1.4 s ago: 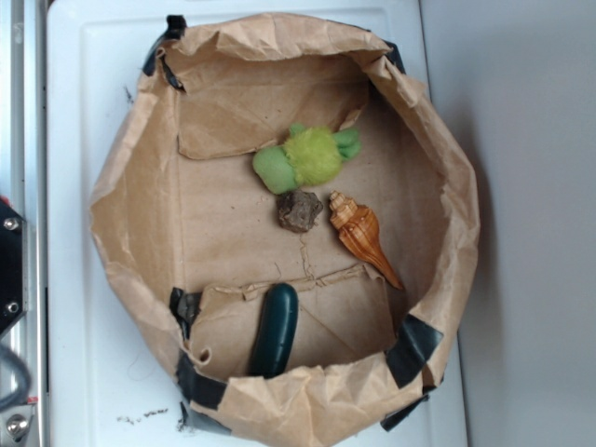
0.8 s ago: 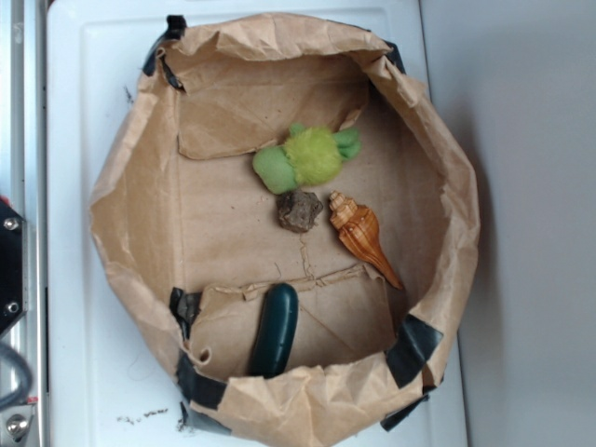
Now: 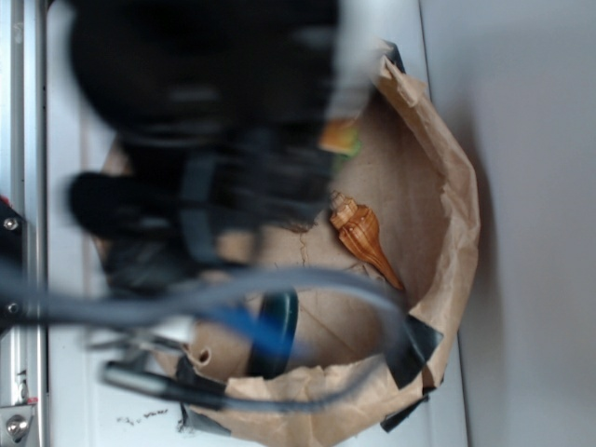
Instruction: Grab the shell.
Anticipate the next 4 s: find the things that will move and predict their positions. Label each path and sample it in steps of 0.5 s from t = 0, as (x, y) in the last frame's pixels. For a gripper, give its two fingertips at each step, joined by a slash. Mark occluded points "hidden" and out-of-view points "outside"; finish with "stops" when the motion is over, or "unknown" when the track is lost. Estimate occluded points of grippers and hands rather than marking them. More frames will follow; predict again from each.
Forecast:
orange spiral shell: (360, 235) (360, 235) (360, 235) (360, 235) hidden hidden hidden hidden (322, 259)
black robot gripper: (191, 191)/(270, 126) (226, 226)/(301, 165) (230, 227)/(298, 174) (288, 226)/(348, 180) (307, 240)/(364, 196) (327, 253)/(380, 211) (328, 260)/(371, 223) (313, 271)/(340, 234) (311, 277)/(337, 237)

